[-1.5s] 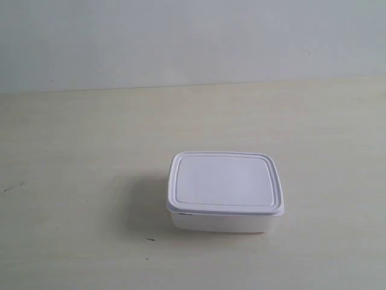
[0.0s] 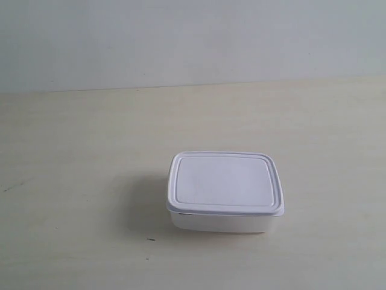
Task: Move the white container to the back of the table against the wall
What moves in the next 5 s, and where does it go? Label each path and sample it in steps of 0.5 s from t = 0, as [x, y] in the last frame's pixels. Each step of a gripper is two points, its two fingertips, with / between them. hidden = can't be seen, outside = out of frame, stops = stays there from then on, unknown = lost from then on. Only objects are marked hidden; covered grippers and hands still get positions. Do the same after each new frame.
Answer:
white lidded container: [225, 192] [225, 192] [225, 192] [225, 192] [225, 192] [225, 192] [225, 192] [225, 192] [225, 192] [224, 187] [223, 178]
robot's left gripper: outside outside outside outside [67, 193]/[67, 194] [120, 246]/[121, 246] [156, 285]/[156, 285] [183, 260]/[183, 260] [203, 250]/[203, 251] [205, 226]/[205, 226] [191, 212]/[192, 212]
robot's right gripper: outside outside outside outside [302, 127]/[303, 127] [254, 176]/[255, 176] [263, 213]/[263, 214] [284, 239]/[285, 239] [288, 248]/[289, 249] [268, 232]/[269, 232] [254, 217]/[255, 217]

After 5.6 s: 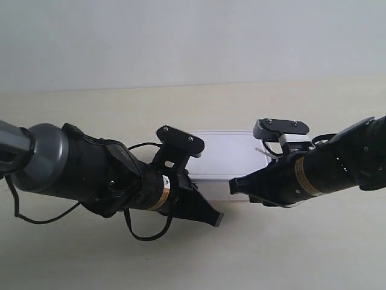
white lidded container: [222, 166] [222, 151] [221, 137] [221, 125] [222, 117] [223, 109] [224, 104] [225, 99] [226, 93] [223, 90] [220, 88]
robot's left gripper: [197, 200]/[197, 201] [196, 178]/[196, 178] [193, 163]/[193, 163] [195, 153]/[195, 153] [195, 141]/[195, 141] [194, 129]/[194, 129] [190, 120]/[191, 120] [194, 115]/[194, 115] [199, 112]/[199, 112] [184, 114]/[184, 114] [158, 113]/[159, 113]
robot's right gripper: [247, 197]/[248, 197] [239, 177]/[240, 177] [231, 164]/[232, 164] [227, 145]/[227, 145] [237, 133]/[237, 133] [235, 128]/[236, 128] [232, 123]/[232, 123] [244, 116]/[245, 116] [234, 108]/[234, 108] [223, 106]/[223, 106] [218, 97]/[219, 97]

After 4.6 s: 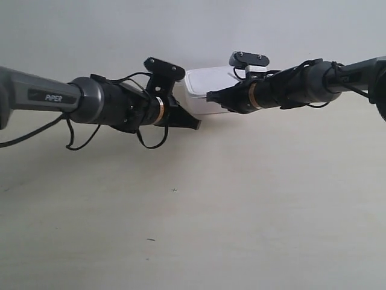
robot's left gripper: [177, 112]/[178, 112] [155, 110]/[155, 110] [134, 112]/[134, 112] [119, 115]/[119, 115] [103, 119]/[103, 119] [98, 120]/[98, 120] [57, 159]/[57, 159] [16, 198]/[16, 198] outside outside outside
robot's right gripper: [221, 103]/[222, 103] [217, 99]/[218, 99] [213, 100]/[213, 100] [211, 103]/[212, 103] [203, 108]/[204, 108] [251, 85]/[252, 85] [310, 77]/[312, 77] outside outside outside [371, 227]/[371, 225]

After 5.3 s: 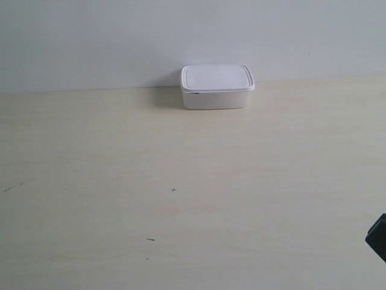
robot's right gripper: [370, 230]/[370, 228] [376, 212]/[377, 211] outside outside stops

